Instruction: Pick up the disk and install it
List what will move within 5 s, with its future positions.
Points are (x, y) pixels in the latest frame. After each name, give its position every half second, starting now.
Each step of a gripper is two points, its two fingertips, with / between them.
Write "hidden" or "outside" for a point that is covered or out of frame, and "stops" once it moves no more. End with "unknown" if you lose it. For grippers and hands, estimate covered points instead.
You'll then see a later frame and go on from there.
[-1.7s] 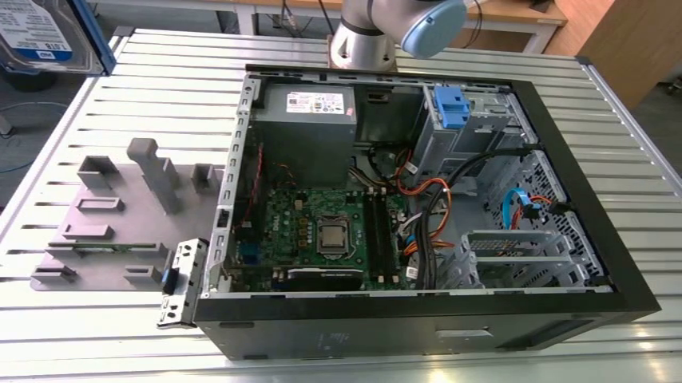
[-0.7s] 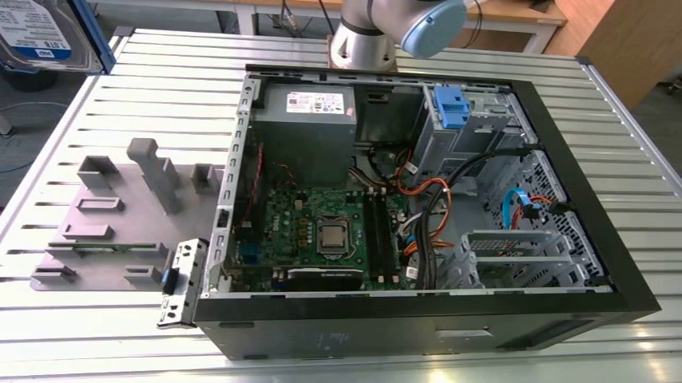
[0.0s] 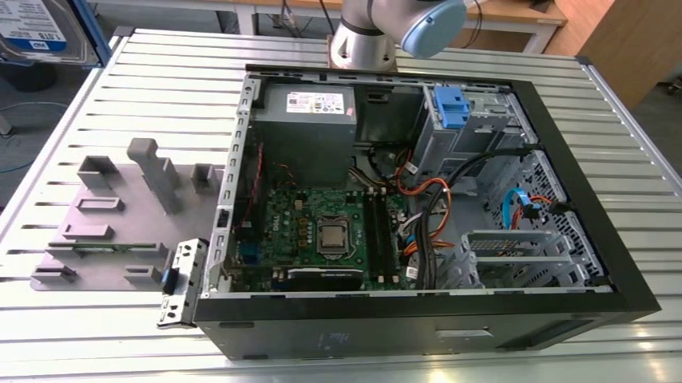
hard disk in blue caddy: (24, 9) (19, 5) (15, 2) (19, 2) (28, 2) (49, 3) (73, 4) (99, 5) (124, 7) (149, 8) (174, 10)

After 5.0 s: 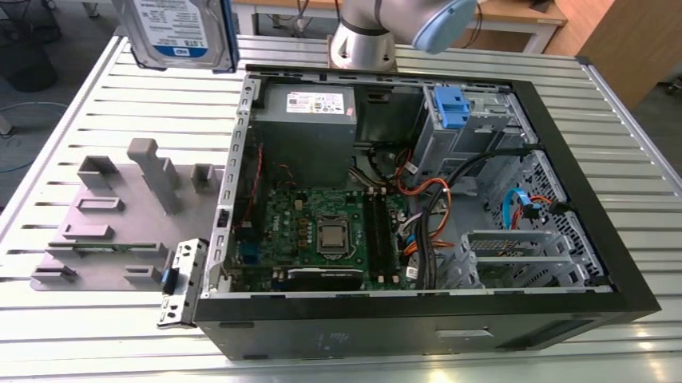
hard disk in blue caddy: (174, 10) (197, 10) (219, 11) (242, 12) (264, 13) (286, 14) (309, 14) (330, 15) (340, 15) (345, 16) (347, 16)

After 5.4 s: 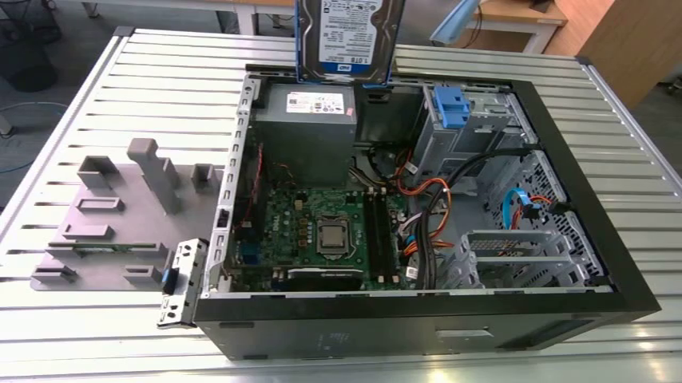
hard disk in blue caddy: (348, 16) (350, 17) (353, 18) (358, 20) (361, 22) (366, 25) (372, 28) (378, 31) (385, 35) (390, 37) (392, 39)

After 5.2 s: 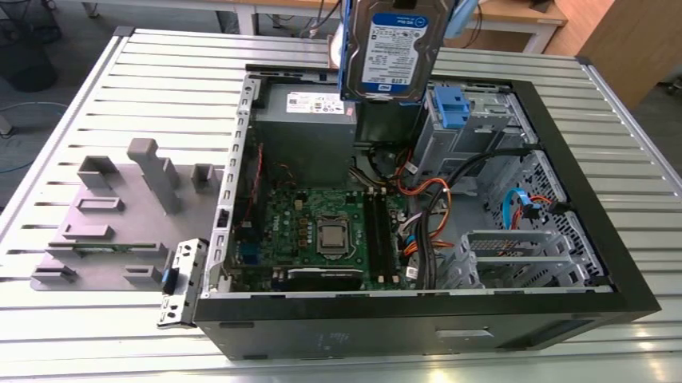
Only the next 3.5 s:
hard disk in blue caddy: (393, 39) (394, 42) (396, 44) (397, 46) (398, 50) (400, 54) (401, 59) (402, 65)
robot gripper: (404, 9)/(402, 2) (405, 11)/(403, 4) (406, 13)/(404, 6) (407, 16)/(404, 7) (408, 19)/(406, 10) (409, 23)/(407, 14) (411, 28)/(409, 18) (413, 34)/(410, 23)

